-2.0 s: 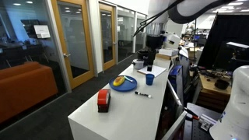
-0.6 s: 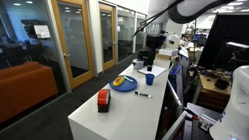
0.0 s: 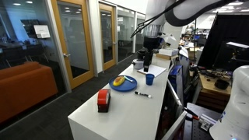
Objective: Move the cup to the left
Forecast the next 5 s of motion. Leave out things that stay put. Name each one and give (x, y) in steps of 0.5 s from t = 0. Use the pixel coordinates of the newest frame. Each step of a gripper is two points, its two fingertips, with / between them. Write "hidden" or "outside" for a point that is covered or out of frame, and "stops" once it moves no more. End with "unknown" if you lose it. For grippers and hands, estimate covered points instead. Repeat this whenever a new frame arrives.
gripper: (148, 64)/(146, 71) (141, 66)/(137, 72) (143, 63)/(139, 67) (146, 66)/(141, 70) (148, 69)/(142, 73) (148, 68)/(142, 72) (151, 70)/(145, 74) (151, 73)/(145, 77) (151, 75)/(146, 79) (151, 75)/(146, 79) (151, 78)/(147, 83)

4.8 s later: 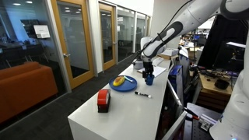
blue plastic cup: (150, 79) (150, 80) (150, 80) (147, 79) (140, 75) (136, 81) (139, 93) (143, 92) (144, 93) (144, 96) (144, 98)
gripper: (151, 77)/(147, 81) (150, 80)/(147, 83) (149, 82)/(148, 83) (147, 80)/(146, 81) (138, 76)/(138, 76) (136, 84)/(135, 84) (139, 97)/(139, 97) (144, 94)/(144, 95) (145, 96)/(145, 97) (144, 100)/(144, 101) (145, 102)/(145, 103)

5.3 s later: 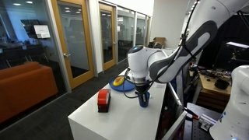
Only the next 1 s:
gripper: (144, 102)/(145, 103) (143, 99)/(144, 106) (139, 90)/(141, 101)

